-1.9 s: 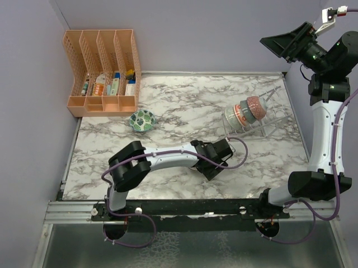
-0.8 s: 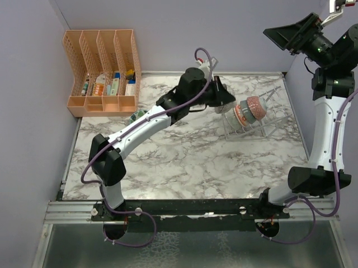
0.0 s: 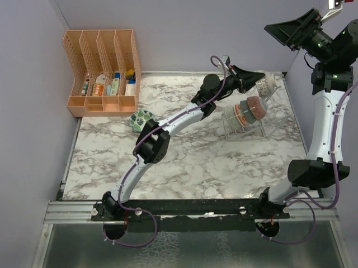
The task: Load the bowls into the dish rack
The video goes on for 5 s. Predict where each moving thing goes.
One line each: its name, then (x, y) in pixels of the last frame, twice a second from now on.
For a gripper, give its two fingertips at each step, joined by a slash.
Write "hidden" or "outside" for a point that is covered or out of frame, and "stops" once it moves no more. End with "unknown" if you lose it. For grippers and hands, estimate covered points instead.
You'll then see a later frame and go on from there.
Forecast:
beige patterned bowl: (266, 85) (268, 97) (268, 98) (268, 103) stops
robot's left gripper: (263, 74)/(263, 74) (266, 85)/(266, 85) (266, 87)/(266, 87) (266, 92)/(267, 89) (263, 96)/(264, 90) (259, 99)/(262, 90) (248, 98)/(255, 88) (214, 91)/(229, 84) (152, 118)/(171, 119) (147, 121)/(159, 123) (150, 128)/(153, 129)

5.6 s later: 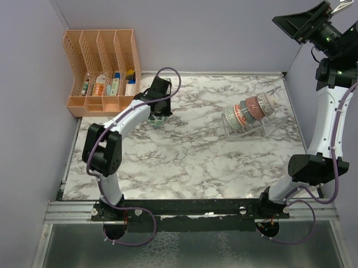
green leaf-patterned bowl: (158, 117) (219, 76) (263, 78) (272, 86) (270, 94) (272, 98) (274, 99) (274, 98) (272, 98) (270, 99) (269, 99)
robot's left gripper: (170, 115)/(170, 115) (221, 61)/(221, 61) (262, 71)/(262, 71) (267, 74)/(267, 74) (266, 82)/(266, 81) (269, 86)/(269, 86) (270, 87)/(270, 86) (269, 86)/(269, 85) (266, 87)/(266, 85) (264, 88)/(264, 86) (263, 89)/(263, 86)
robot's right gripper: (274, 18)/(280, 22) (283, 4)/(282, 10) (283, 5)/(281, 10) (284, 10)/(282, 15) (287, 9)/(285, 14) stops

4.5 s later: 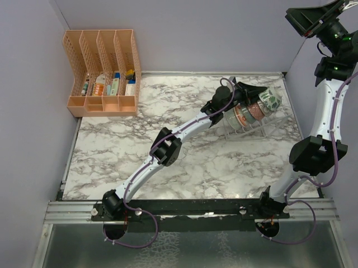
robot's left gripper: (264, 88)/(264, 86) (263, 89)/(263, 86) (261, 90)/(261, 86) (262, 90)/(263, 85) (263, 89)/(263, 84) (263, 93)/(264, 86) (259, 92)/(262, 83) (260, 96)/(264, 86) (261, 101)/(266, 91) (258, 101)/(264, 91) (259, 95)/(264, 85)

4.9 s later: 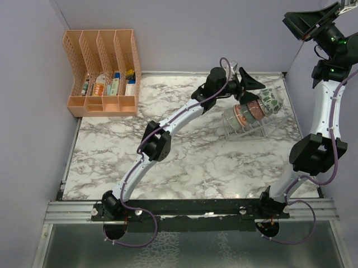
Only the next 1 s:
robot's left gripper: (259, 97)/(264, 86) (258, 91)/(264, 81) (227, 76)/(239, 67)

